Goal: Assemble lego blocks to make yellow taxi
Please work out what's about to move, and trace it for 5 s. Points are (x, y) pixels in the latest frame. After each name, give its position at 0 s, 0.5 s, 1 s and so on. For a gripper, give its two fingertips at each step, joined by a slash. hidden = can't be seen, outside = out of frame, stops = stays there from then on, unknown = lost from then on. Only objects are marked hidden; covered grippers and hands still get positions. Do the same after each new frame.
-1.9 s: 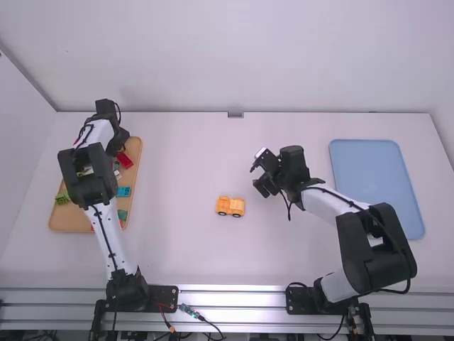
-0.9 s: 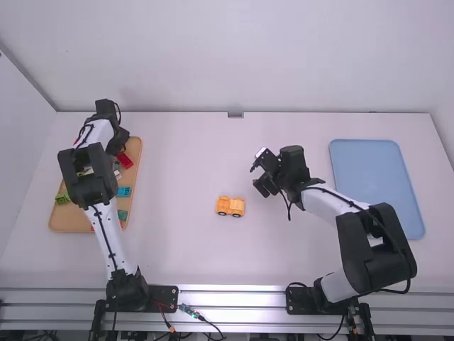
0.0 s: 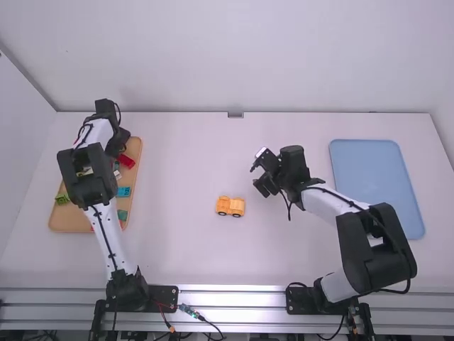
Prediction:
robot's left gripper: (114, 154)/(122, 141) (115, 152)/(120, 145) (116, 151)/(120, 145) (114, 153)/(121, 144) (116, 152)/(122, 144) (118, 152)/(125, 143) (119, 152)/(127, 142) (122, 151)/(126, 145) (122, 151)/(126, 145) (116, 134)/(121, 128) (159, 137)/(164, 134)
robot's right gripper: (255, 180)/(273, 160) (255, 180)/(273, 160) (255, 180)/(273, 160) (255, 180)/(273, 160) (254, 179)/(273, 159) (255, 180)/(273, 160) (255, 180)/(273, 160) (255, 180)/(273, 160) (255, 180)/(273, 160) (253, 176)/(273, 156) (255, 165)/(275, 149)

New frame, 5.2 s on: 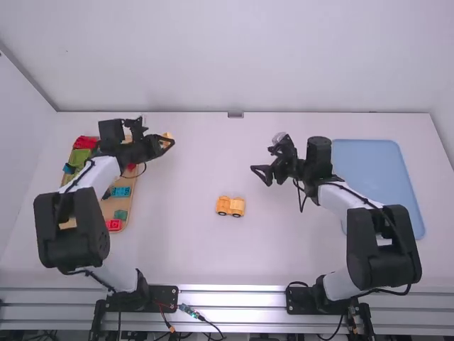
small yellow lego block: (167, 139) (217, 175) (223, 178) (224, 176) (225, 176) (225, 176) (225, 177) (225, 176) (228, 171) (234, 164) (236, 161)
robot's left gripper: (168, 144)/(172, 142) (218, 177)/(220, 180) (224, 181)/(224, 185) (228, 177)/(229, 182) (226, 179)/(227, 184) (226, 179)/(227, 184) (227, 181)/(228, 185) (226, 179)/(228, 187) (224, 172)/(229, 189) (223, 169)/(229, 187) (216, 163)/(232, 186)
robot's right gripper: (251, 167)/(267, 149) (234, 174)/(241, 155) (232, 176)/(232, 162) (228, 178)/(229, 168) (223, 181)/(223, 171) (223, 180)/(223, 173) (223, 179)/(223, 174) (223, 179)/(223, 174) (225, 172)/(226, 169) (235, 157)/(238, 158) (238, 153)/(240, 158)

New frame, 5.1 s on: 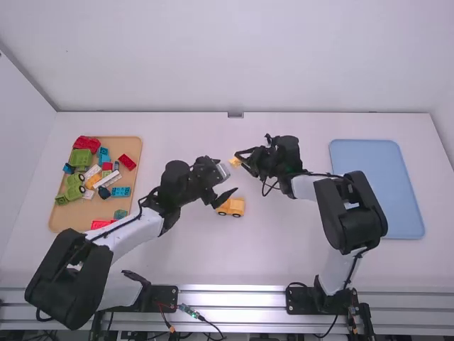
small yellow lego block: (236, 161) (231, 163) (232, 158) (229, 157) (227, 157) (227, 156) (226, 156) (224, 157) stops
robot's left gripper: (219, 161)/(235, 187) (219, 154)/(230, 182) (222, 149)/(231, 175) (227, 150)/(232, 174) (220, 145)/(228, 168) (218, 151)/(225, 171) (220, 152)/(226, 172) (219, 153)/(225, 170) stops
robot's right gripper: (236, 154)/(238, 160) (233, 156)/(235, 162) (234, 150)/(235, 156) (232, 151)/(233, 157) (228, 149)/(230, 155) (228, 149)/(229, 154) (228, 147)/(230, 153) (224, 149)/(225, 155) stops

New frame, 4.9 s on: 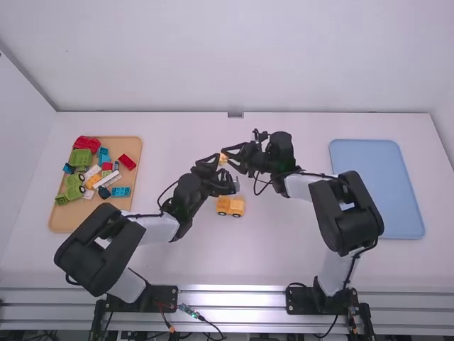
small yellow lego block: (222, 158) (222, 159) (222, 159) (224, 159) (221, 161) (216, 163) hidden (201, 189) (200, 196) (200, 203) (200, 203)
robot's left gripper: (218, 154)/(222, 168) (218, 155)/(222, 166) (218, 155)/(222, 164) (219, 157)/(222, 163) (215, 153)/(219, 160) (216, 159)/(220, 166) (203, 167)/(206, 175) (200, 189)/(201, 198) (196, 196)/(197, 204) stops
robot's right gripper: (223, 151)/(224, 156) (222, 151)/(224, 157) (223, 151)/(224, 157) (222, 148)/(225, 159) (235, 136)/(242, 151) (258, 138)/(270, 147) (259, 143)/(272, 146) (257, 162)/(271, 156) (252, 193)/(266, 172) (244, 210)/(249, 183) (247, 214)/(249, 186)

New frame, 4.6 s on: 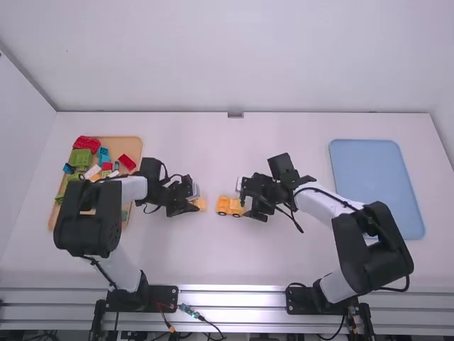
robot's left gripper: (197, 201)/(198, 208) (197, 196)/(197, 203) (194, 191)/(197, 216) (193, 182)/(200, 204) (196, 186)/(201, 211) (193, 183)/(197, 209) (195, 182)/(199, 207) (197, 194)/(199, 204) (196, 196)/(197, 199) (188, 190)/(193, 191) (192, 197)/(198, 194)
robot's right gripper: (244, 214)/(247, 186) (246, 215)/(247, 186) (245, 216)/(245, 187) (245, 214)/(246, 186) (245, 219)/(246, 190) (241, 225)/(246, 197) (241, 224)/(244, 196) (241, 224)/(245, 196) (241, 224)/(245, 195) (240, 221)/(244, 193) (239, 218)/(244, 190)

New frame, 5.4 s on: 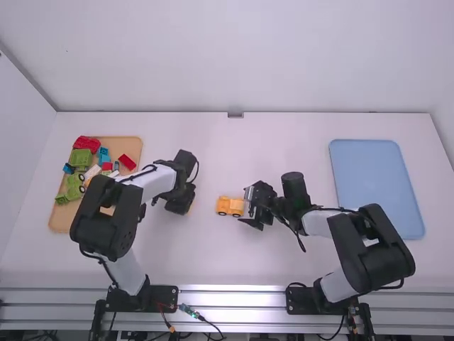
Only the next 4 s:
robot's left gripper: (184, 211)/(187, 205) (185, 221)/(188, 198) (181, 224)/(186, 199) (170, 174)/(195, 159) (164, 150)/(189, 165) (180, 171)/(177, 197) (192, 189)/(187, 217) (191, 191)/(189, 219) (193, 197)/(190, 225)
robot's right gripper: (239, 218)/(244, 190) (239, 218)/(244, 190) (239, 218)/(244, 190) (238, 218)/(244, 190) (238, 216)/(244, 188) (239, 214)/(244, 186) (238, 217)/(242, 189) (237, 219)/(238, 192) (232, 221)/(235, 193)

